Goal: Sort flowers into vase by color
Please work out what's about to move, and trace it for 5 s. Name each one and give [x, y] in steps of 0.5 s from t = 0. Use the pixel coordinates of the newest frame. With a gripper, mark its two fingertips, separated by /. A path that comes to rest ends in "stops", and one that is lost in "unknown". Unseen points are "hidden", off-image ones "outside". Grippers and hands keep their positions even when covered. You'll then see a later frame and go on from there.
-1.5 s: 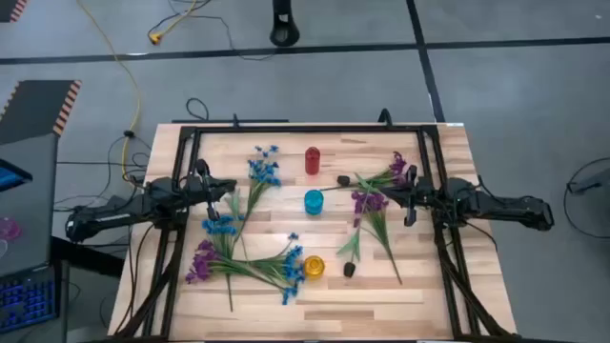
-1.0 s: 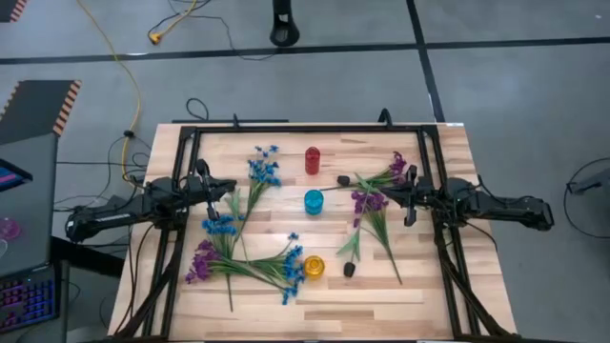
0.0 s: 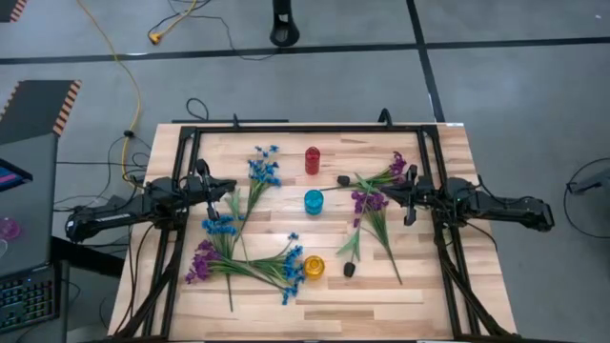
black tulip: [354, 244] [354, 244] [354, 244] [354, 244] [354, 244] [354, 244] [354, 244] [353, 243] [352, 241] [350, 235] [344, 225]
robot's right gripper: [381, 190]/[381, 189] [382, 188]/[382, 187] [386, 189]/[387, 175] [374, 196]/[375, 180] [369, 220]/[365, 205] [369, 233]/[361, 220] [364, 229]/[358, 219] [364, 227]/[360, 221] [363, 225]/[361, 222] [362, 224]/[362, 224] [358, 217]/[358, 217]

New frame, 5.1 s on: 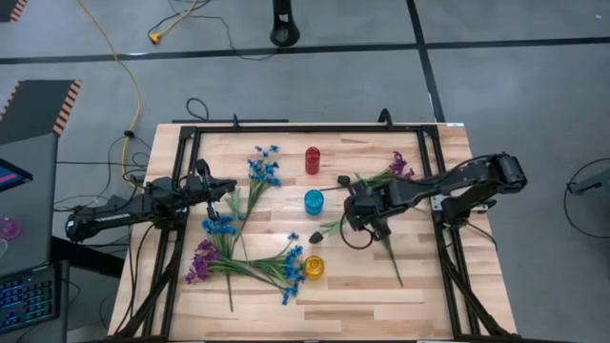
black tulip: [343, 223] [344, 181] [345, 139] [324, 127] [323, 126] [321, 125] [313, 129] [315, 128] [322, 141] stops
robot's left gripper: [237, 183]/[237, 183] [237, 183]/[237, 183] [237, 183]/[237, 183] [237, 183]/[237, 183] [237, 183]/[237, 183] [237, 183]/[237, 183] [237, 183]/[237, 183] [237, 183]/[237, 183] [237, 183]/[237, 183] [231, 169]/[233, 172] [220, 156]/[223, 163]
robot's right gripper: [359, 212]/[359, 212] [364, 180]/[364, 180] [343, 139]/[343, 139] [321, 135]/[321, 134] [317, 134]/[317, 134] [316, 135]/[316, 135] [313, 141]/[313, 140] [314, 139]/[315, 137] [313, 145]/[317, 137] [322, 151]/[328, 139] [344, 159]/[349, 146]

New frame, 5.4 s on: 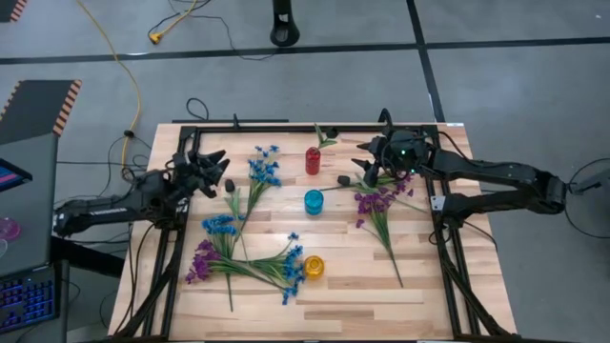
blue flower bunch: [257, 185] [257, 185] [257, 185] [257, 185] [257, 185] [258, 184] [259, 183] [263, 173] [269, 140] [259, 135] [281, 147]
robot's left gripper: [227, 152]/[231, 160] [243, 159]/[251, 167] [248, 176]/[256, 182] [250, 187]/[259, 193] [250, 190]/[259, 195] [251, 193]/[260, 198] [254, 193]/[256, 194] [263, 187]/[263, 187] [269, 157]/[269, 157] [269, 151]/[269, 151] [293, 164]/[293, 164]

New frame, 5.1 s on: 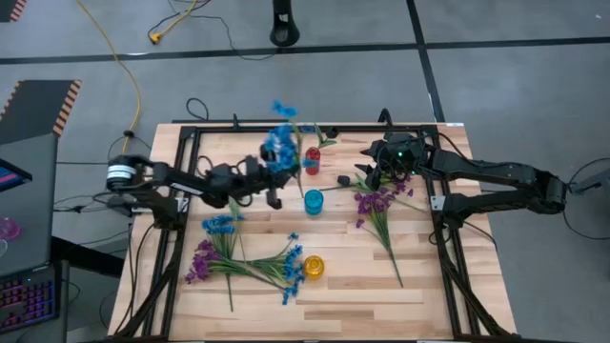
blue flower bunch: [287, 151] [299, 155] [310, 159] [322, 164] stops
robot's left gripper: [301, 166]/[301, 166] [319, 171]/[319, 171] [321, 174]/[321, 174] [323, 181]/[323, 182] [322, 176]/[323, 183] [314, 176]/[317, 188] [288, 167]/[291, 181] [280, 165]/[283, 178] stops
robot's right gripper: [355, 165]/[361, 153] [355, 165]/[361, 153] [355, 165]/[361, 153] [355, 165]/[361, 153] [355, 165]/[361, 153] [356, 167]/[362, 155] [368, 175]/[375, 165] [377, 209]/[386, 202] [383, 235]/[392, 227] [385, 241]/[395, 233] [384, 244]/[394, 236]

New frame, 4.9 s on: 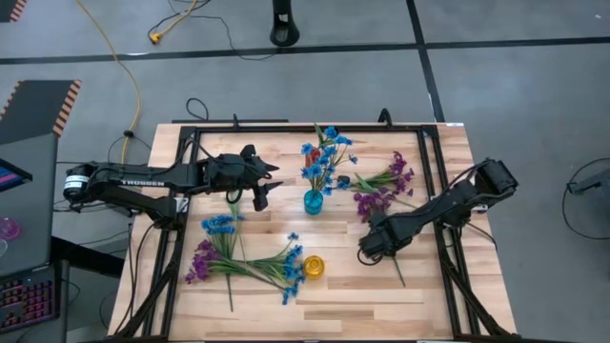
purple flower bunch: [377, 221] [376, 223] [376, 231] [382, 221] [385, 203] [378, 193] [358, 203] [334, 237] [325, 250] [323, 257] [317, 255]
black tulip: [373, 191] [372, 191] [364, 195] [361, 199] stops
robot's left gripper: [279, 169]/[282, 182] [278, 169]/[282, 182] [268, 166]/[271, 178] stops
robot's right gripper: [385, 242]/[395, 234] [384, 245]/[390, 241] [387, 244]/[388, 243] [392, 237]/[393, 236] [400, 224]/[401, 223] [381, 221]/[381, 219] [355, 221]/[355, 219] [324, 244]/[324, 242] [318, 260]/[318, 258] [318, 263]/[318, 260] [315, 264]/[315, 262]

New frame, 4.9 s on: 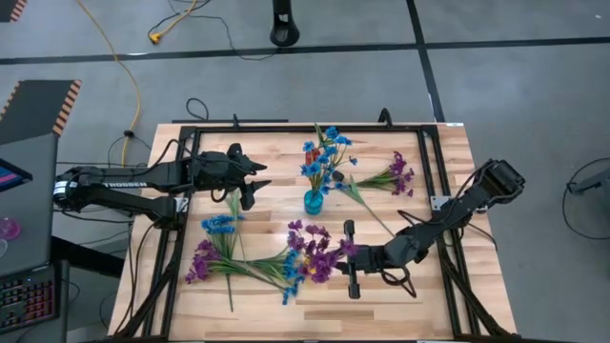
purple flower bunch: [318, 254] [311, 257] [304, 259] [302, 256] [301, 251] [300, 247] stops
robot's left gripper: [267, 168]/[270, 181] [267, 168]/[270, 181] [267, 168]/[270, 181] [267, 168]/[270, 181] [266, 168]/[270, 181] [266, 168]/[270, 180] [255, 172]/[262, 180] [232, 186]/[242, 190] [230, 204]/[241, 206] [228, 210]/[239, 212] [229, 209]/[238, 210]
robot's right gripper: [317, 262]/[316, 260] [309, 264]/[309, 262] [308, 263]/[308, 261] [308, 263]/[309, 252] [315, 261]/[317, 244] [343, 247]/[344, 230] [355, 217]/[358, 201] [357, 207]/[360, 194] [357, 197]/[363, 185] stops

